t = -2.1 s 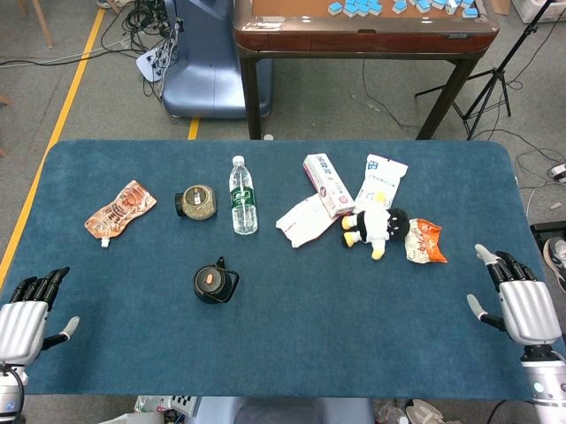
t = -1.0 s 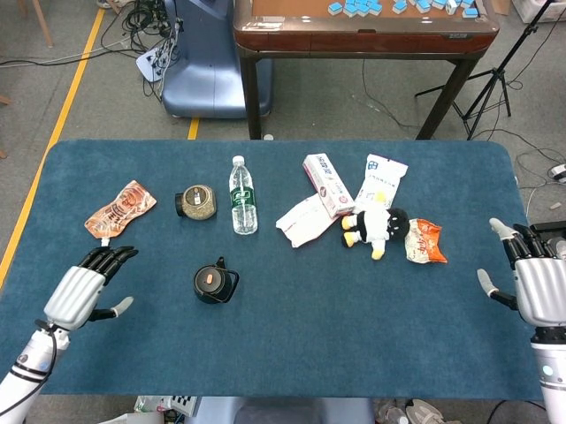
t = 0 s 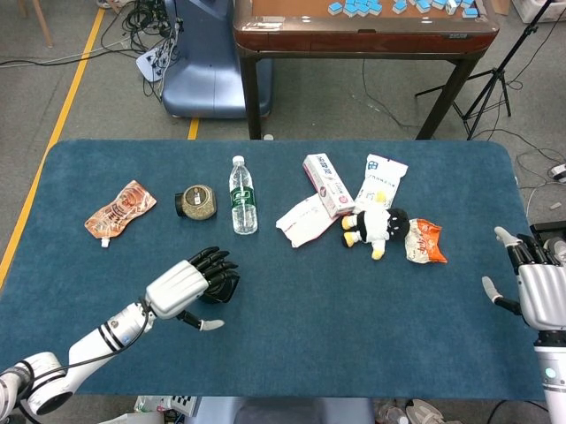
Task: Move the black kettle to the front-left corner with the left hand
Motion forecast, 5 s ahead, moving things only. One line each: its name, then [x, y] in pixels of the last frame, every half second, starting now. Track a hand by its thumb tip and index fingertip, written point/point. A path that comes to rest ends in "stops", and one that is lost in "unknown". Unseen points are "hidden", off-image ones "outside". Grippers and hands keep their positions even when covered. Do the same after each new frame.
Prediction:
black kettle: [215, 283] [215, 283] [213, 282] [183, 278] [160, 272] [157, 271] [157, 271] [146, 270] [138, 272] [126, 274] [125, 275]
left hand: [223, 323]/[239, 275] [238, 335]/[258, 291] [222, 334]/[240, 294] [189, 334]/[204, 294] [173, 336]/[186, 296] [193, 315]/[196, 277] [195, 308]/[191, 276] [178, 314]/[169, 284] [163, 317]/[151, 285] [141, 306]/[126, 278] [140, 305]/[124, 276]
right hand: [485, 278]/[496, 229] [485, 282]/[497, 232] [483, 283]/[494, 234] [479, 285]/[490, 236] [477, 287]/[488, 237] [484, 289]/[495, 240] [484, 290]/[495, 242] [480, 292]/[490, 243] [471, 280]/[478, 230] [466, 274]/[471, 222] [469, 274]/[475, 222]

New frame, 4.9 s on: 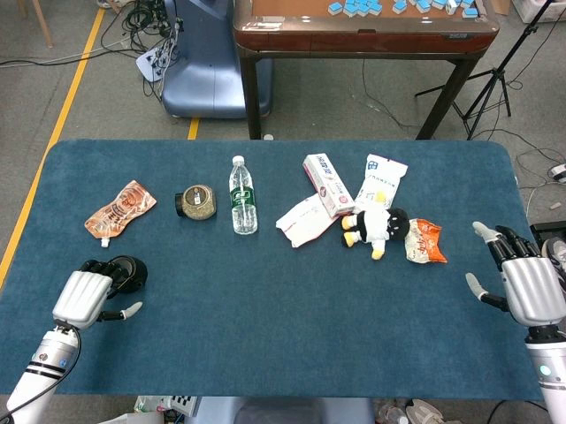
black kettle: [126, 275] [125, 276] [125, 276] [125, 278] [126, 278] [125, 282] [124, 285] [123, 289] [123, 292] [124, 297] [130, 301]
left hand: [141, 304]/[125, 276] [134, 307]/[121, 276] [128, 310]/[119, 280] [125, 310]/[114, 279] [124, 310]/[113, 280] [127, 316]/[117, 288] [128, 323]/[118, 297] [127, 327]/[116, 302] [132, 332]/[119, 307] [139, 331]/[123, 307] [147, 307]/[126, 295]
right hand: [469, 275]/[474, 223] [472, 269]/[480, 216] [472, 273]/[480, 220] [473, 275]/[481, 222] [474, 276]/[481, 223] [475, 278]/[482, 225] [475, 279]/[482, 226] [475, 280]/[482, 228] [476, 281]/[484, 229] [479, 280]/[488, 228] [481, 278]/[492, 226]

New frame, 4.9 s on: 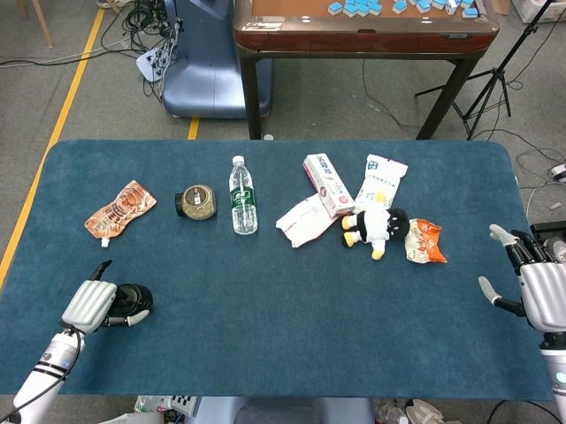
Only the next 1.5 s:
black kettle: [130, 303] [132, 291] [123, 290] [118, 288]
left hand: [148, 312]/[126, 299] [147, 285]/[126, 279] [130, 276]/[117, 272] [129, 277]/[116, 274]

